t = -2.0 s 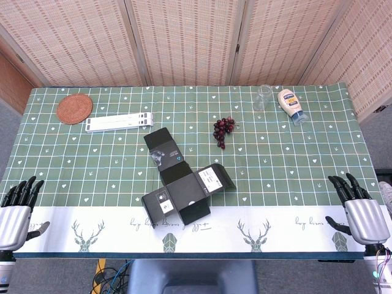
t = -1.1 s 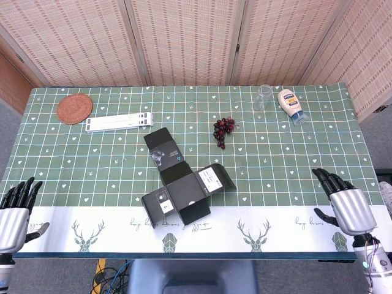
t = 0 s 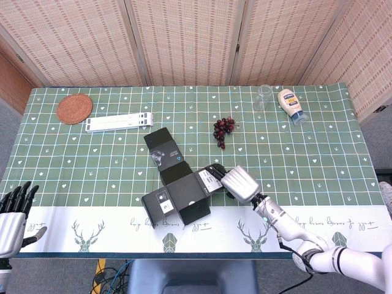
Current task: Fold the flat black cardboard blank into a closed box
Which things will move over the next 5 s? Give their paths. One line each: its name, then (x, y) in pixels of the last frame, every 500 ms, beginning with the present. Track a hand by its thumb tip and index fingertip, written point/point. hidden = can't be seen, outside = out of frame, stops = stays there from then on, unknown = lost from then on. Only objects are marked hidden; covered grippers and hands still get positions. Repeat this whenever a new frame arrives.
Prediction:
black cardboard box blank: (183, 185) (182, 185) (183, 185) (197, 178) (230, 170) (225, 196) (214, 197) (245, 181) (249, 193) (233, 190) (221, 183)
left robot hand: (46, 227)/(38, 186) (44, 228)/(36, 187) (44, 227)/(35, 186) (50, 225)/(42, 184) (55, 224)/(48, 183) (58, 225)/(51, 184) (59, 226)/(53, 185) (64, 225)/(58, 184) (67, 225)/(61, 185) (64, 227)/(58, 187) (63, 227)/(57, 187)
right robot hand: (227, 194)/(207, 168) (207, 192)/(190, 170) (210, 188)/(187, 163) (223, 176)/(200, 151) (250, 166)/(233, 145) (243, 189)/(232, 177) (224, 201)/(215, 188) (246, 189)/(236, 175) (243, 203)/(233, 192) (214, 200)/(203, 191) (195, 185)/(170, 165)

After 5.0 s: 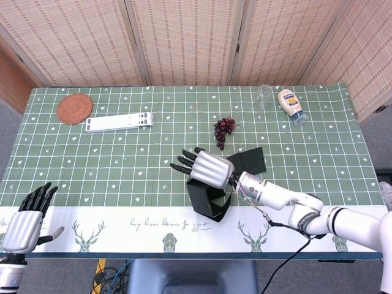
black cardboard box blank: (221, 183) (197, 179) (192, 178) (192, 178) (191, 178) (184, 174) (182, 183) (185, 184) stops
right robot hand: (195, 185)/(170, 165) (201, 170)/(175, 147) (225, 176)/(203, 151) (230, 188)/(213, 166) (215, 192)/(204, 177) (200, 195)/(190, 181) (205, 198)/(193, 187) (216, 199)/(189, 171) (224, 190)/(200, 161) (225, 188)/(202, 161) (225, 188)/(203, 162)

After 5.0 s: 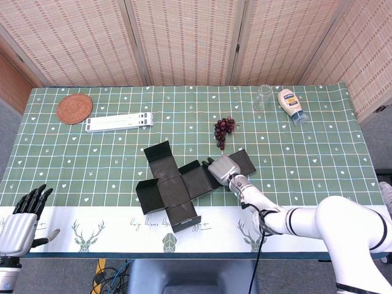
black cardboard box blank: (185, 184) (185, 184) (185, 184) (184, 184) (184, 182) (186, 181) (185, 182) (182, 183) (180, 185) (177, 188) (175, 191)
left robot hand: (59, 230)/(52, 189) (58, 230)/(51, 189) (58, 231)/(51, 190) (60, 227)/(54, 186) (71, 211)/(71, 176) (93, 195)/(100, 166) (116, 193)/(125, 160) (134, 196)/(139, 159) (143, 202)/(146, 161) (150, 205)/(149, 164) (156, 208)/(151, 168)
right robot hand: (225, 188)/(203, 162) (224, 187)/(203, 163) (222, 188)/(202, 164) (222, 188)/(201, 164) (223, 187)/(202, 162) (225, 187)/(204, 161) (223, 188)/(202, 162) (219, 189)/(197, 163) (212, 188)/(191, 164) (203, 186)/(183, 166) (197, 187)/(178, 169)

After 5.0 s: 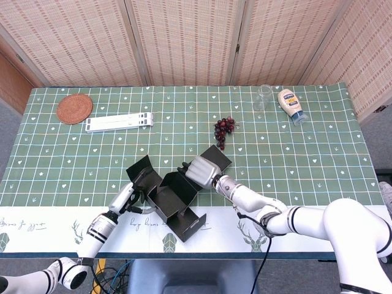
black cardboard box blank: (175, 191) (173, 192) (171, 193) (168, 195) (166, 196) (166, 196) (167, 199) (163, 193) (156, 183) (145, 169) (144, 164)
left robot hand: (156, 208)/(151, 168) (156, 212)/(153, 171) (157, 215)/(154, 176) (157, 219)/(157, 179) (158, 223)/(155, 183) (159, 226)/(155, 188) (160, 226)/(156, 191) (157, 221)/(152, 188) (150, 213)/(144, 180) (140, 202)/(132, 168) (138, 193)/(130, 161)
right robot hand: (197, 187)/(178, 169) (192, 189)/(173, 171) (186, 191)/(167, 175) (178, 193)/(160, 179) (172, 195)/(157, 183) (169, 198)/(156, 186) (171, 201)/(160, 190) (179, 203)/(157, 182) (192, 192)/(166, 162) (215, 164)/(192, 139) (220, 182)/(198, 149)

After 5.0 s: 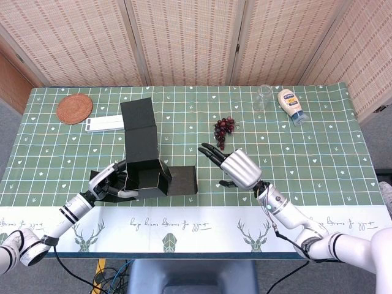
black cardboard box blank: (144, 164) (144, 163) (145, 170) (147, 177) (151, 187) (154, 194) stops
left robot hand: (138, 193)/(130, 161) (136, 191)/(130, 159) (137, 198)/(133, 165) (140, 206)/(137, 172) (145, 217)/(143, 183) (149, 225)/(149, 190) (149, 226)/(151, 191) stops
right robot hand: (220, 182)/(198, 149) (204, 187)/(184, 159) (183, 194)/(161, 168) (169, 198)/(149, 178) (162, 207)/(143, 194) (160, 212)/(142, 201) (160, 215)/(148, 209) (160, 216)/(150, 212) (160, 217)/(151, 214) (160, 218)/(152, 216) (160, 219)/(154, 218)

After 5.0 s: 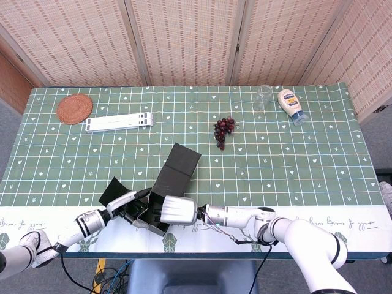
black cardboard box blank: (157, 196) (159, 196) (161, 194) (163, 190) (162, 187) (162, 187) (162, 187) (161, 184) (171, 164) (177, 158) (170, 168)
left robot hand: (148, 227)/(153, 189) (150, 225)/(156, 188) (151, 223)/(154, 186) (150, 220)/(154, 182) (143, 214)/(146, 172) (137, 205)/(137, 161) (132, 204)/(132, 160) (123, 200)/(119, 155) (102, 181)/(83, 137) (96, 180)/(73, 139) (118, 194)/(111, 143)
right robot hand: (160, 219)/(154, 218) (162, 219)/(157, 219) (169, 217)/(152, 211) (185, 208)/(160, 196) (205, 205)/(176, 178) (210, 217)/(202, 176) (186, 224)/(186, 184) (176, 215)/(184, 178) (179, 200)/(194, 170) (183, 196)/(200, 166) (179, 205)/(194, 174)

